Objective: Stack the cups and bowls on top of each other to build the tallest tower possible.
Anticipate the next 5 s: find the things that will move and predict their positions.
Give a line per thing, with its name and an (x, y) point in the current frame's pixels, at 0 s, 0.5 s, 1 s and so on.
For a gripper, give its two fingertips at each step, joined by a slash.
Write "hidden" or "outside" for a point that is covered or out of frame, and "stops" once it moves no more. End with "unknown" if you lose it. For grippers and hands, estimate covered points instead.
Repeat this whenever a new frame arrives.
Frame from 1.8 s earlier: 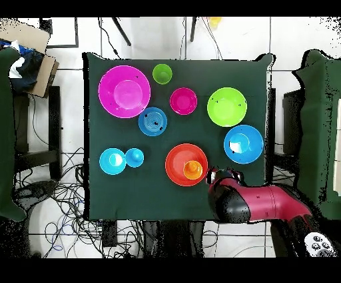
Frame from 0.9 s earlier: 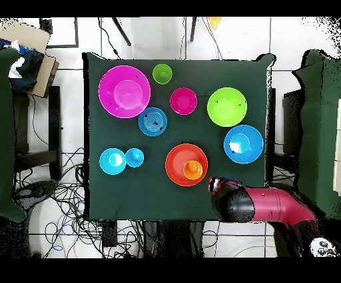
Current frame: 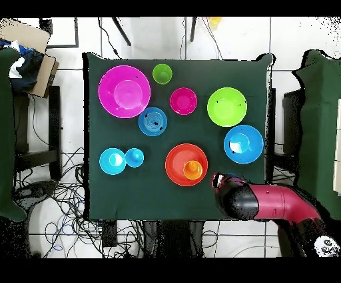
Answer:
gripper: (220, 173)/(231, 176) (225, 168)/(236, 170) (231, 156)/(242, 159) (233, 145)/(244, 148) (227, 141)/(237, 144) (217, 138)/(227, 140) (215, 138)/(225, 140) (217, 139)/(227, 140) (223, 139)/(234, 141) (228, 140)/(239, 143) (227, 142)/(238, 144)

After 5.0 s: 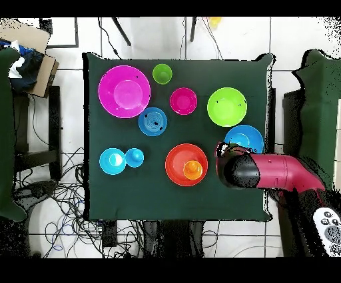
gripper: (227, 142)/(238, 145) (227, 140)/(238, 142) (232, 136)/(242, 139) (233, 136)/(243, 139) (232, 135)/(242, 138) (232, 131)/(243, 134) (225, 128)/(236, 130) (217, 126)/(228, 128) (218, 128)/(229, 130) (215, 131)/(225, 133) (212, 129)/(222, 131)

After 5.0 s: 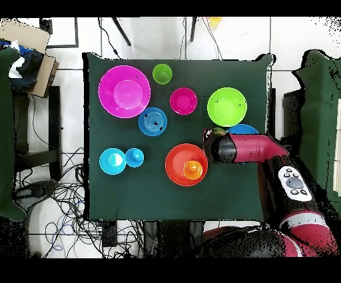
large blue bowl: (242, 144) (245, 145) (249, 149) stops
gripper: (212, 129)/(222, 131) (213, 131)/(223, 132) (221, 131)/(231, 133) (238, 134)/(249, 137) (241, 133)/(253, 137) (241, 133)/(252, 136) (238, 134)/(249, 137) (234, 137)/(245, 140) (229, 137)/(240, 140) (225, 136)/(236, 139) (225, 136)/(236, 138)

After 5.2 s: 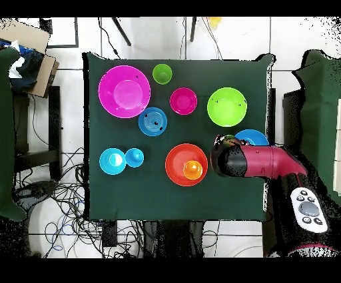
gripper: (227, 135)/(238, 138) (226, 140)/(236, 142) (225, 144)/(236, 147) (226, 144)/(237, 147) (224, 146)/(234, 149) (223, 149)/(232, 151) (224, 150)/(234, 152) (225, 151)/(235, 153) stops

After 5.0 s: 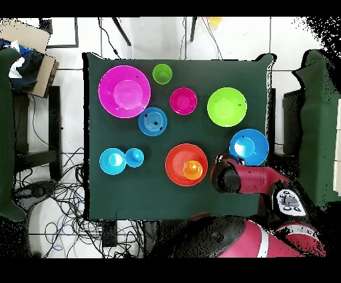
large blue bowl: (249, 148) (249, 148) (249, 148) (249, 148) (249, 148) (251, 151) (253, 154) (254, 157) (256, 168) (258, 184) (259, 189)
gripper: (227, 152)/(236, 155) (227, 152)/(236, 155) (227, 152)/(236, 155) (227, 153)/(237, 155) (227, 153)/(237, 155) (231, 153)/(233, 153) (235, 151)/(235, 151) (235, 151)/(235, 151) (236, 157)/(236, 157) (237, 174)/(237, 174) (239, 177)/(239, 177)

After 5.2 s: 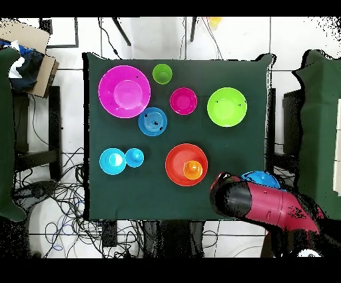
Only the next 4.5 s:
large blue bowl: (260, 192) (252, 192) (238, 187) (225, 182) (214, 179) (206, 178) (197, 180) (195, 183) (199, 187) (202, 190)
gripper: (238, 178)/(238, 178) (230, 179)/(230, 179) (217, 175)/(217, 175) (204, 171)/(204, 171) (192, 167)/(192, 167) (186, 166)/(186, 166) (178, 168)/(178, 168) (175, 171)/(175, 171) (181, 175)/(181, 175) (184, 177)/(184, 177)

